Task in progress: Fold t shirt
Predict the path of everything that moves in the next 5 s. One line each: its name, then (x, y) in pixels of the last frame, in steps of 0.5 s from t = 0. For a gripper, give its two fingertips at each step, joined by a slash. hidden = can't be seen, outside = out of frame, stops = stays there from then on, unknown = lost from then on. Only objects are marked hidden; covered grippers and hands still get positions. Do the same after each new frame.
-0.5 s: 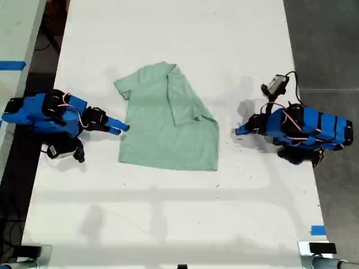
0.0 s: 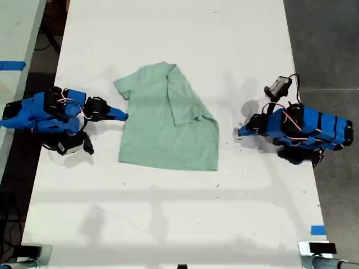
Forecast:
robot's left gripper: (128, 120)/(128, 120) (123, 82)/(129, 81) (116, 72)/(125, 71) (123, 85)/(125, 85) (137, 72)/(137, 72) (172, 97)/(179, 98) (128, 47)/(128, 47) (124, 116)/(124, 116) stops

